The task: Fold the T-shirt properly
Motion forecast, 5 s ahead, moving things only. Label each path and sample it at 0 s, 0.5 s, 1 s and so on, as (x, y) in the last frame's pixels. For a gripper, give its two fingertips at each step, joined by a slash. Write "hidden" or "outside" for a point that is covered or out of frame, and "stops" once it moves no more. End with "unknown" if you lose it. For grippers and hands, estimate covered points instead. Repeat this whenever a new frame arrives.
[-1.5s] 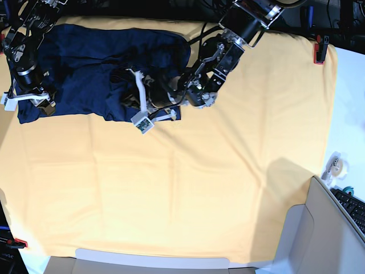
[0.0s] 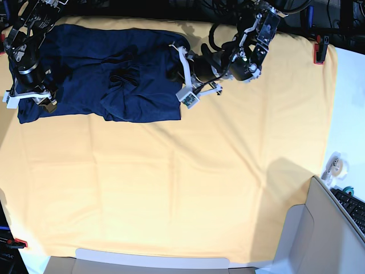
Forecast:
robot's left gripper: (168, 73)/(168, 73) (148, 58)/(148, 58) (146, 58)/(146, 58) (155, 53)/(155, 53) (144, 47)/(144, 47) (136, 71)/(136, 71) (137, 86)/(137, 86) (143, 88)/(143, 87) (110, 80)/(110, 80) (117, 98)/(117, 98) (133, 95)/(130, 90)
robot's right gripper: (58, 107)/(52, 101) (58, 107)/(52, 101) (57, 107)/(51, 101) (56, 108)/(50, 101) (57, 107)/(51, 101) (58, 104)/(52, 98) (51, 109)/(46, 103) (51, 112)/(46, 106) (52, 112)/(46, 105) (42, 124)/(35, 121) (26, 96)/(17, 88)

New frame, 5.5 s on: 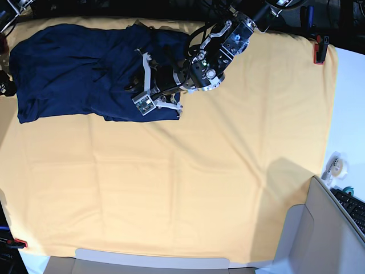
navy blue T-shirt: (100, 73) (100, 73) (102, 73) (107, 73) (121, 74) (138, 73) (140, 74) (140, 74) (140, 74) (141, 74) (143, 74)
robot's left gripper: (134, 93)/(129, 86) (134, 92)/(130, 85) (134, 92)/(130, 85) (150, 100)/(145, 93) (191, 112)/(184, 106) (196, 110)/(189, 105) (196, 108)/(189, 103) stops
robot's right gripper: (17, 90)/(9, 79) (41, 93)/(30, 87) (51, 85)/(40, 82) (61, 84)/(59, 84) (93, 97)/(92, 98) (136, 91)/(135, 92) (149, 90)/(148, 91) (157, 78)/(144, 90) (157, 101)/(140, 113) (79, 86)/(63, 87) (89, 79)/(76, 77)

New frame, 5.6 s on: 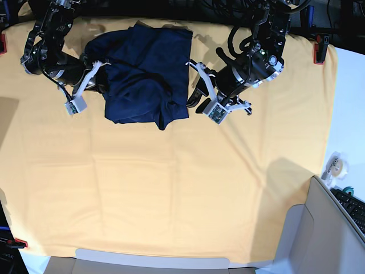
navy blue T-shirt: (145, 74) (146, 75) (147, 75) (147, 75) (146, 75) (146, 74) (146, 74) (146, 74) (147, 74) (151, 70) (151, 70)
robot's left gripper: (195, 107)/(188, 102) (196, 107)/(189, 101) (196, 107)/(190, 102) (197, 108)/(190, 102) (196, 106)/(189, 101) (141, 76)/(136, 68) (122, 87)/(118, 79) (140, 77)/(139, 76) (148, 77)/(148, 75) (182, 59)/(182, 58) (181, 57)/(181, 55)
robot's right gripper: (111, 82)/(110, 82) (151, 71)/(150, 72) (162, 50)/(162, 51) (168, 65)/(161, 79) (137, 107)/(126, 116) (89, 101)/(89, 101) (94, 92)/(94, 92) (98, 93)/(98, 93) (97, 98)/(97, 98) (97, 103)/(97, 103) (96, 106)/(96, 106)

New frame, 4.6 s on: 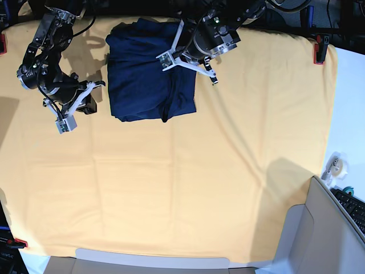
robot's left gripper: (185, 56)/(184, 54) (184, 60)/(184, 59) (189, 88)/(188, 87) (159, 84)/(158, 83) (168, 76)/(167, 74) (194, 66)/(193, 65) (237, 95)/(237, 93) (280, 98)/(275, 94) (256, 71)/(245, 64) (232, 61)/(221, 55) (205, 54)/(196, 48)
robot's right gripper: (96, 104)/(96, 104) (96, 107)/(96, 107) (96, 110)/(96, 110) (99, 107)/(99, 107) (99, 108)/(99, 108) (98, 108)/(98, 108) (98, 108)/(98, 108) (83, 135)/(75, 137) (95, 134)/(83, 138) (114, 116)/(104, 118) (112, 116)/(102, 118)

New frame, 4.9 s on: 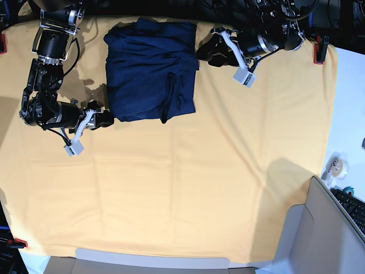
navy blue T-shirt: (151, 70) (151, 70) (151, 70) (151, 69) (150, 68) (152, 68) (162, 74) (158, 79) (155, 78) (157, 83) (160, 88)
robot's left gripper: (208, 59)/(198, 53) (202, 47)/(193, 42) (200, 53)/(192, 48) (194, 50)/(186, 45) (186, 48)/(178, 40) (188, 48)/(187, 46) (206, 76)/(205, 75) (197, 100)/(196, 99) (179, 105)/(178, 104) (182, 119)/(181, 118) (184, 121)/(183, 120)
robot's right gripper: (112, 116)/(102, 118) (116, 116)/(106, 120) (137, 110)/(127, 114) (144, 108)/(135, 112) (148, 107)/(139, 111) (144, 106)/(143, 106) (138, 98)/(137, 99) (121, 80)/(120, 81) (127, 66)/(126, 67) (131, 69)/(130, 69) (133, 85)/(131, 85)

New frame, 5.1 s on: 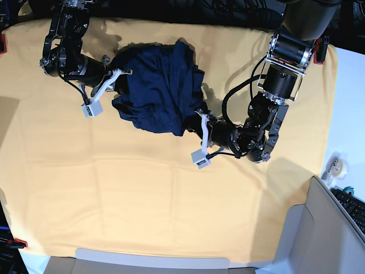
robot's left gripper: (184, 121)/(183, 120) (191, 124)/(187, 119) (219, 148)/(213, 144) (206, 132)/(206, 132) (183, 111)/(183, 110) (189, 98)/(188, 98) (213, 110)/(212, 110) (201, 114)/(201, 113) (172, 102)/(172, 102) (196, 115)/(196, 114) (190, 89)/(190, 89)
robot's right gripper: (133, 84)/(131, 84) (134, 84)/(127, 85) (132, 101)/(118, 103) (116, 127)/(113, 128) (130, 87)/(130, 87) (116, 85)/(116, 85) (101, 95)/(101, 95) (135, 89)/(135, 89) (128, 74)/(128, 74) (122, 82)/(122, 82) (128, 97)/(128, 97)

